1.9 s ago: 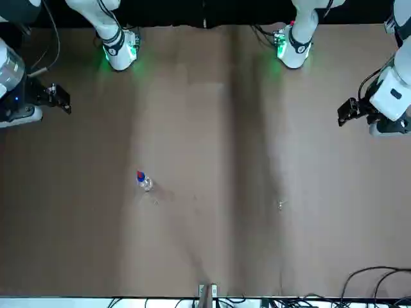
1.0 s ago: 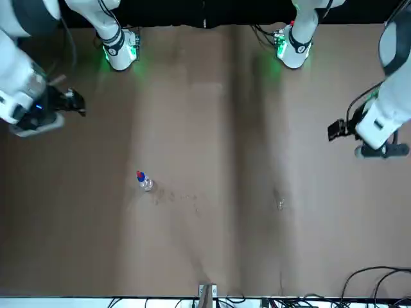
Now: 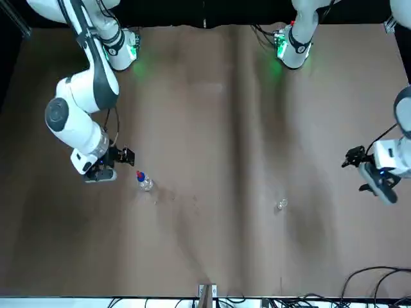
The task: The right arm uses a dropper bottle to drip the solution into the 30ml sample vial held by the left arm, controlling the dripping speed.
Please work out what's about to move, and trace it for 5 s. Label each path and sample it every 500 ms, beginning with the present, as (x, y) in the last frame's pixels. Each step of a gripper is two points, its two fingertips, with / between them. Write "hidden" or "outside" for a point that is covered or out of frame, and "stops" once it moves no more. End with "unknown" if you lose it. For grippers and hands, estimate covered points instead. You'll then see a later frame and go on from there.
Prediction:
left gripper: (134, 162)/(133, 166) (140, 165)/(139, 169) (144, 168)/(141, 172) (143, 170)/(140, 175) stops
right gripper: (342, 166)/(359, 190) (334, 169)/(346, 197) (326, 172)/(334, 201) (318, 175)/(323, 203) (308, 178)/(311, 204) (295, 181)/(298, 205) (282, 184)/(285, 206) (279, 188)/(282, 211) (277, 192)/(280, 216) (275, 197)/(279, 216) (274, 201)/(277, 216)

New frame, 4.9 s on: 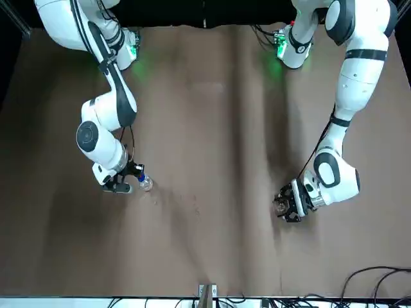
dropper with red bulb: (141, 177) (141, 177) (141, 177) (141, 176) (141, 176) (139, 175) (137, 173) (132, 170) (129, 166) (133, 162) (145, 156)
small clear sample vial: (281, 207) (280, 208) (280, 208) (280, 208) (280, 209) (276, 210) (257, 202) (226, 186) (210, 176) (201, 170) (195, 165)
left gripper: (142, 172)/(139, 176) (142, 172)/(138, 176) (141, 171)/(138, 176) (141, 171)/(138, 176) (140, 171)/(137, 176) (139, 171)/(136, 176) (136, 169)/(134, 175) (131, 165)/(129, 171) (128, 162)/(125, 167) (132, 159)/(130, 164) (144, 153)/(143, 158)
right gripper: (274, 201)/(277, 216) (274, 203)/(277, 215) (274, 205)/(276, 215) (274, 205)/(276, 214) (273, 206)/(276, 215) (268, 207)/(271, 216) (251, 198)/(252, 208) (222, 183)/(221, 192) (207, 175)/(206, 185) (199, 170)/(198, 180) (193, 165)/(192, 176)

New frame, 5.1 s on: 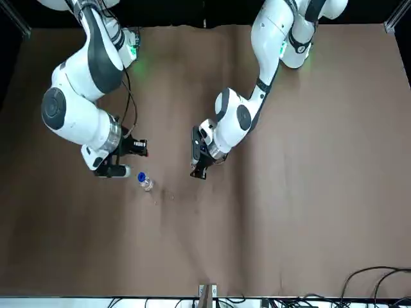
dropper with red bulb: (148, 155) (160, 153) (168, 153) (174, 155) (180, 157) (182, 158) (183, 159) (184, 159) (181, 159) (176, 158) (164, 154)
small clear sample vial: (194, 164) (194, 164) (194, 164) (194, 164) (194, 164) (194, 164) (194, 164) (194, 164) (194, 164) (197, 168) (211, 183)
left gripper: (147, 151)/(146, 156) (158, 148)/(158, 153) (166, 148)/(165, 153) (171, 151)/(171, 155) (177, 153)/(176, 157) (179, 153)/(179, 158) (181, 154)/(180, 159) (181, 154)/(180, 160) (179, 154)/(177, 160) (174, 153)/(172, 158) (162, 149)/(160, 155)
right gripper: (192, 164)/(190, 175) (192, 164)/(190, 175) (192, 164)/(190, 175) (192, 164)/(190, 175) (192, 164)/(190, 175) (192, 164)/(190, 175) (192, 164)/(190, 175) (192, 164)/(190, 175) (192, 164)/(190, 175) (195, 168)/(193, 179) (208, 182)/(208, 193)

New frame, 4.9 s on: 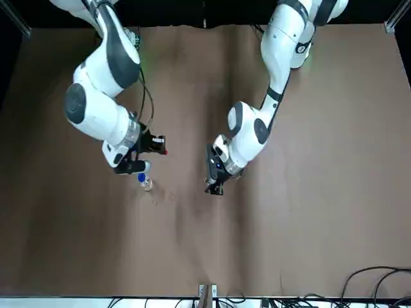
dropper with red bulb: (168, 154) (138, 156) (123, 162) (128, 169) (133, 174) (134, 174) (137, 173) (136, 174) (135, 175) stops
small clear sample vial: (208, 182) (229, 193) (255, 201) (273, 205) (279, 207) (280, 207) (282, 209) (283, 211) stops
left gripper: (166, 149)/(164, 155) (135, 152)/(134, 157) (121, 157)/(120, 162) (125, 165)/(124, 171) (131, 170)/(129, 176) (132, 171)/(130, 176) (136, 170)/(134, 175) (135, 171)/(133, 177) (134, 171)/(131, 177) (132, 171)/(130, 177) (132, 169)/(129, 175)
right gripper: (205, 181)/(205, 191) (225, 191)/(226, 201) (249, 198)/(250, 208) (266, 201)/(268, 211) (272, 203)/(274, 213) (273, 203)/(275, 213) (274, 201)/(277, 216) (279, 200)/(284, 222) (288, 197)/(294, 224) (296, 191)/(305, 220) (290, 178)/(308, 200)

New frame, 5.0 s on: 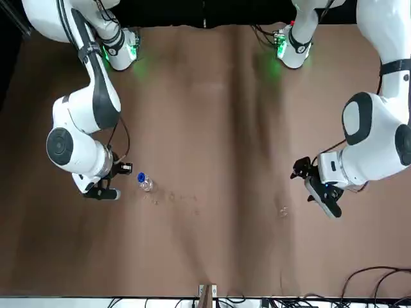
dropper with red bulb: (134, 172) (134, 173) (135, 174) (135, 175) (134, 174) (135, 173) (136, 174) (136, 175) (138, 177) (139, 178) (141, 178)
left gripper: (132, 169)/(129, 175) (133, 171)/(130, 176) (134, 171)/(131, 177) (133, 172)/(131, 177) (133, 171)/(130, 176) (134, 169)/(131, 175) (134, 171)/(132, 176) (135, 172)/(133, 177) (136, 173)/(133, 178) stops
right gripper: (290, 178)/(308, 200) (299, 153)/(306, 163) (310, 136)/(312, 141) (318, 128)/(320, 133) (323, 126)/(325, 132) (333, 122)/(334, 127) (332, 122)/(334, 127) (331, 121)/(333, 127) (327, 126)/(329, 132) (325, 131)/(327, 136) (326, 131)/(327, 136)

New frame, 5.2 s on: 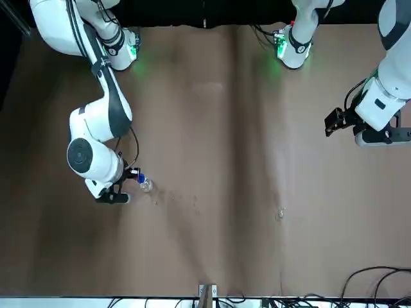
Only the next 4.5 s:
left gripper: (140, 173)/(137, 178) (141, 173)/(139, 179) (136, 173)/(133, 181) (117, 170)/(116, 176) (110, 159)/(109, 165) (103, 158)/(102, 163) (98, 160)/(98, 166) (97, 160)/(96, 166) (88, 142)/(87, 148) (74, 125)/(73, 131)

